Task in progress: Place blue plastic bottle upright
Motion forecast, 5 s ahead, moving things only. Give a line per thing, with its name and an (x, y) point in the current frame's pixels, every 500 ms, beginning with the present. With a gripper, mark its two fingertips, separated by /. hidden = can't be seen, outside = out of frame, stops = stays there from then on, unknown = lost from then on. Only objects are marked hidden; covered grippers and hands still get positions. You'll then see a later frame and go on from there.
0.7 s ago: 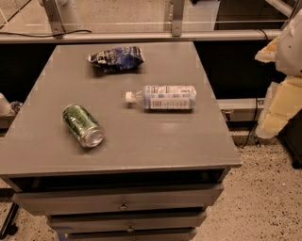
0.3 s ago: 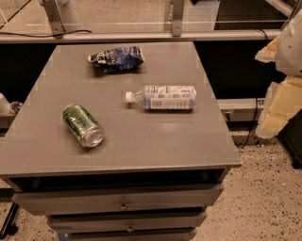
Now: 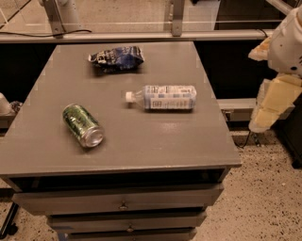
clear blue plastic bottle with white cap: (163, 97) (163, 97) (163, 97) (163, 97) (163, 97) (163, 97) (163, 97) (163, 97) (165, 97) (166, 95) (163, 86)
robot gripper with yellow fingers: (254, 129)/(250, 56) (217, 133)/(212, 67) (184, 141)/(181, 79) (178, 136)/(177, 77) (168, 128)/(168, 75) (158, 122)/(159, 75) (152, 119)/(154, 76) (150, 114)/(152, 82) (152, 110)/(155, 86) (152, 106)/(155, 84) (148, 95)/(152, 75)

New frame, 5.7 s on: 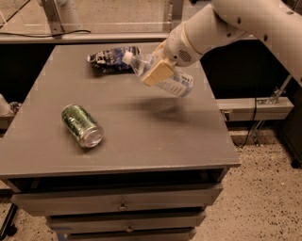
clear blue plastic bottle with white cap: (159, 75) (166, 70) (173, 65) (178, 62) (178, 63) (182, 69) (184, 71) (184, 71) stops
robot gripper with yellow fingers: (143, 81)/(148, 63) (151, 74)/(156, 57) (160, 68)/(165, 52) (166, 63)/(171, 48) (168, 63)/(174, 49) (171, 68)/(178, 54) (174, 70)/(181, 56) (174, 70)/(181, 56) (172, 71)/(183, 56) (180, 88)/(198, 59) (201, 87)/(226, 48)

